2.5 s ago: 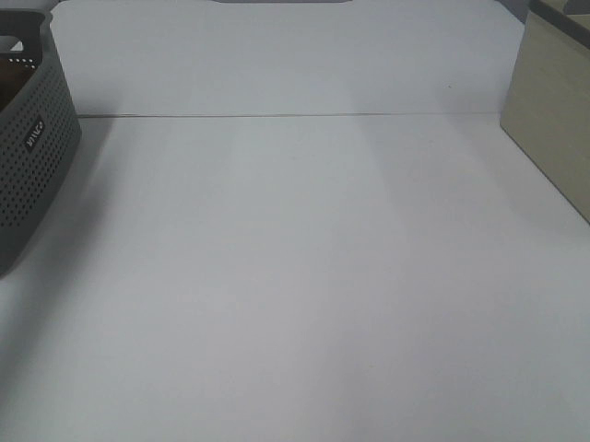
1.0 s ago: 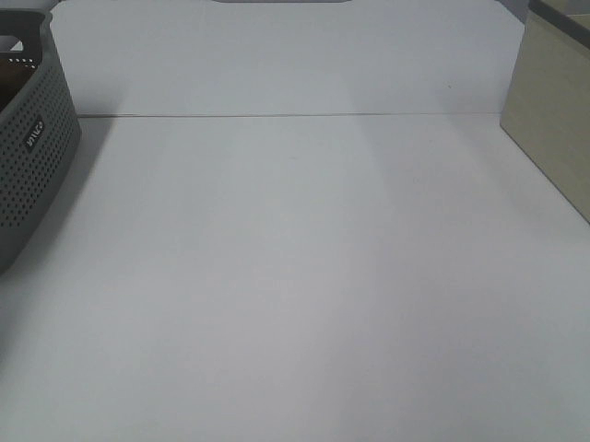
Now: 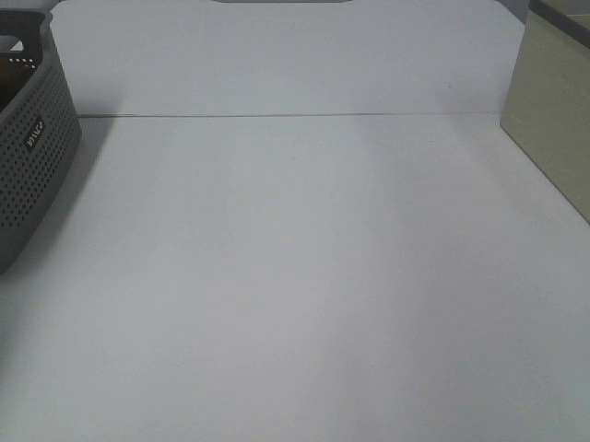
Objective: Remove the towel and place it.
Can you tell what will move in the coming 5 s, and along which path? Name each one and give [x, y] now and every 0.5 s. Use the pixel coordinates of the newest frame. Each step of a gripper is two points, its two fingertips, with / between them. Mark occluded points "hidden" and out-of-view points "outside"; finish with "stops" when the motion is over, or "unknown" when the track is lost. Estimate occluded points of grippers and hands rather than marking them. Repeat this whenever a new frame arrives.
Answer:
brown towel: [9, 81] [9, 77] [11, 62] [69, 65] [133, 74] [172, 84] [174, 81] [176, 82] [180, 83] [186, 68] [214, 64]
right gripper: outside outside outside outside outside [395, 94]/[422, 54] [316, 82]/[335, 52] [277, 113]/[295, 94] [268, 128]/[277, 119] [299, 98]/[303, 91] outside

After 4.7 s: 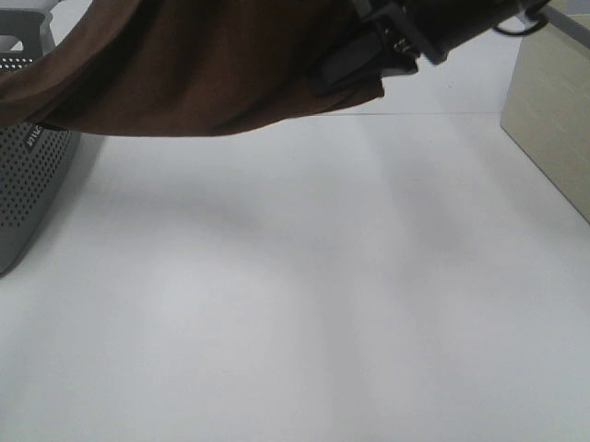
brown towel: [189, 61] [226, 65] [264, 69] [285, 71] [276, 68] [274, 67] [280, 64] [297, 61] [311, 73] [318, 82] [304, 80]

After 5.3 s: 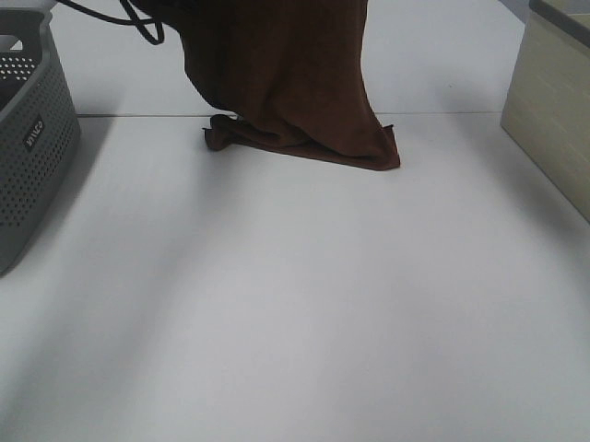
brown towel: [286, 77] [283, 75] [280, 72] [265, 78] [290, 99] [312, 118] [310, 152] [303, 225] [302, 285] [303, 306] [305, 313]
left gripper: outside outside outside outside outside [123, 111]/[133, 102] [80, 155]/[91, 144] [63, 282]/[74, 272] [64, 370]/[76, 360] outside outside

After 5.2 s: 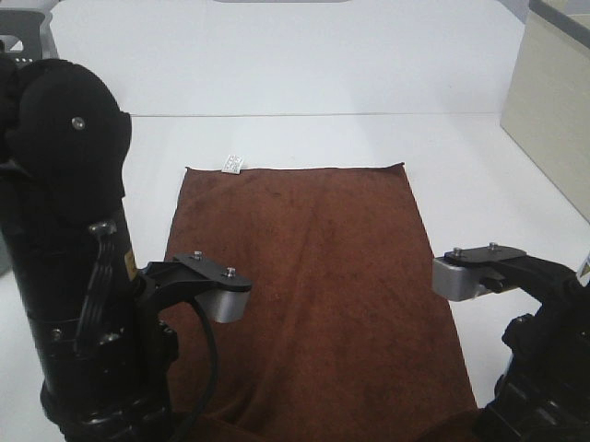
left gripper: outside outside outside [122, 199]/[195, 219] [135, 193]/[203, 206] [151, 186]/[212, 189] [164, 182]/[220, 178] [170, 187]/[225, 181] [194, 189]/[236, 186] [213, 192]/[220, 192] [213, 177]/[219, 176]
right gripper: outside outside outside [470, 194]/[542, 203] [444, 185]/[509, 195] [412, 173]/[467, 185] [386, 165]/[433, 179] [373, 169]/[421, 181] [351, 177]/[390, 178] [371, 183]/[377, 181] [375, 168]/[380, 166]

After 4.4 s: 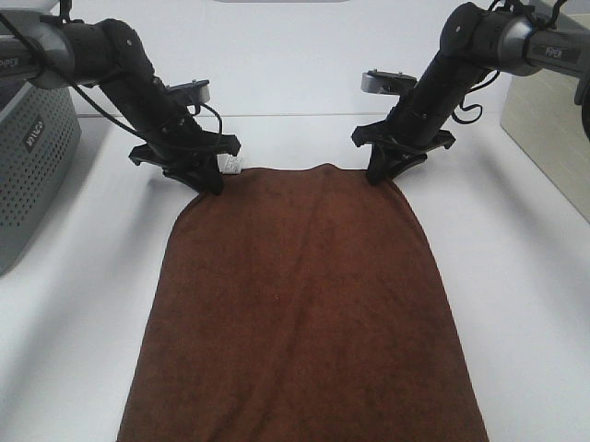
brown towel: [302, 318] [302, 315] [303, 295] [302, 283] [301, 276] [301, 280] [301, 285] [301, 287] [301, 289] stops
left gripper: [214, 192]/[220, 192] [212, 189]/[218, 188] [218, 132]/[224, 129] [218, 104]/[225, 100] [218, 86]/[226, 81] [219, 98]/[228, 93] [219, 109]/[228, 104] [218, 120]/[228, 115] [215, 120]/[227, 117] [211, 107]/[227, 107] [206, 95]/[226, 98]
right gripper: [371, 182]/[377, 180] [374, 180]/[379, 178] [378, 123]/[384, 122] [373, 94]/[380, 94] [368, 75]/[376, 77] [366, 85]/[373, 88] [363, 99]/[370, 102] [362, 103]/[370, 106] [361, 95]/[377, 96] [359, 83]/[390, 81] [358, 71]/[403, 66]

